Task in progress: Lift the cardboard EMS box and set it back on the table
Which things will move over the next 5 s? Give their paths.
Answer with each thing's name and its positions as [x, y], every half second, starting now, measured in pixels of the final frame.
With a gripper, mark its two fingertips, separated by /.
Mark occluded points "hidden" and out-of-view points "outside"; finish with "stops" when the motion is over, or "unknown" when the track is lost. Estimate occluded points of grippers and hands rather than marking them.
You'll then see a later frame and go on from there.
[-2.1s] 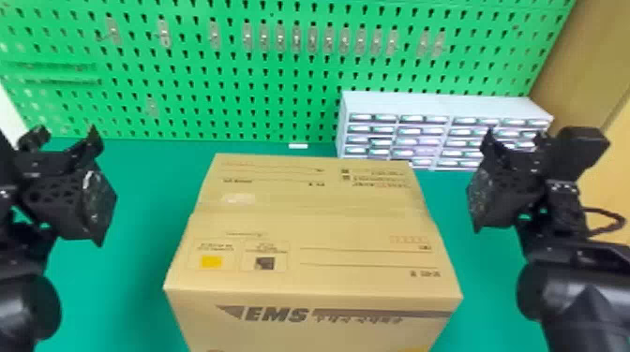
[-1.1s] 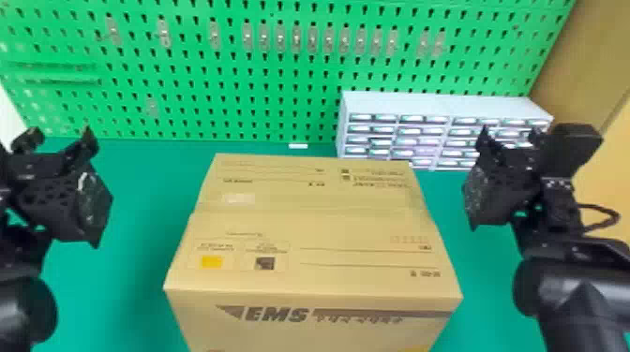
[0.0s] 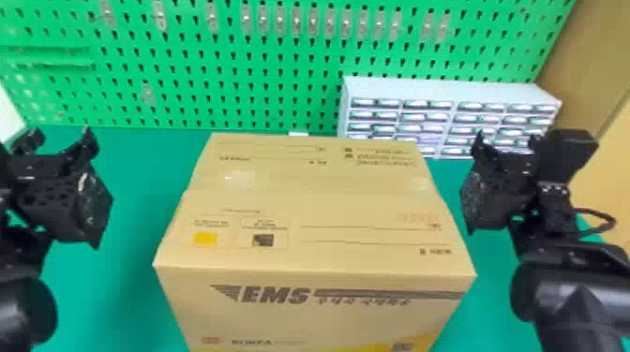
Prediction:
cardboard EMS box: [314, 247] [315, 236] [315, 234] [315, 232] [315, 232] [315, 232] [313, 232] [302, 230] [282, 228] stops
left gripper: [35, 131]/[88, 129] [36, 131]/[88, 129] [36, 131]/[88, 129] [37, 131]/[88, 129] [45, 134]/[95, 133] [66, 143]/[114, 142] [81, 147]/[127, 146] [88, 142]/[133, 142] [98, 140]/[142, 142] [103, 140]/[147, 142] [103, 140]/[148, 142]
right gripper: [479, 134]/[534, 136] [477, 133]/[532, 136] [480, 132]/[527, 134] [483, 132]/[524, 133] [484, 138]/[523, 139] [487, 157]/[525, 158] [473, 164]/[511, 166] [441, 155]/[477, 157] [421, 150]/[456, 152] stops

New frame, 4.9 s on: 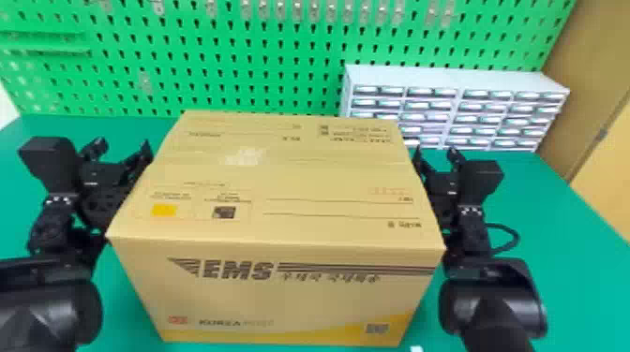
cardboard EMS box: [279, 227] [278, 227] [275, 224] [272, 215] [270, 210] [268, 205] [268, 205] [268, 205] [270, 212] [272, 222] [275, 231]
left gripper: [103, 140]/[148, 142] [103, 139]/[147, 141] [99, 136]/[144, 138] [91, 123]/[137, 124] [84, 114]/[130, 114] [76, 105]/[123, 104] [75, 103]/[122, 102] [75, 103]/[122, 102] [83, 116]/[129, 116] [94, 133]/[139, 133] [104, 149]/[148, 149]
right gripper: [417, 148]/[452, 149] [420, 148]/[456, 149] [417, 144]/[452, 146] [415, 131]/[451, 133] [416, 118]/[453, 119] [418, 105]/[455, 106] [418, 101]/[456, 102] [418, 101]/[456, 102] [417, 116]/[453, 117] [415, 135]/[450, 136] [412, 154]/[447, 155]

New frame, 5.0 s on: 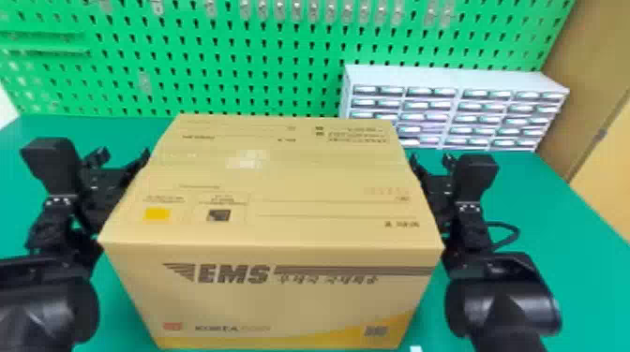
left gripper: [104, 149]/[148, 149] [74, 157]/[118, 155] [53, 155]/[99, 153] [35, 152]/[83, 150] [28, 149]/[78, 147] [30, 147]/[79, 145] [30, 145]/[80, 143] stops
right gripper: [412, 154]/[447, 155] [440, 158]/[476, 159] [465, 158]/[503, 159] [489, 157]/[529, 158] [499, 156]/[540, 157] stops

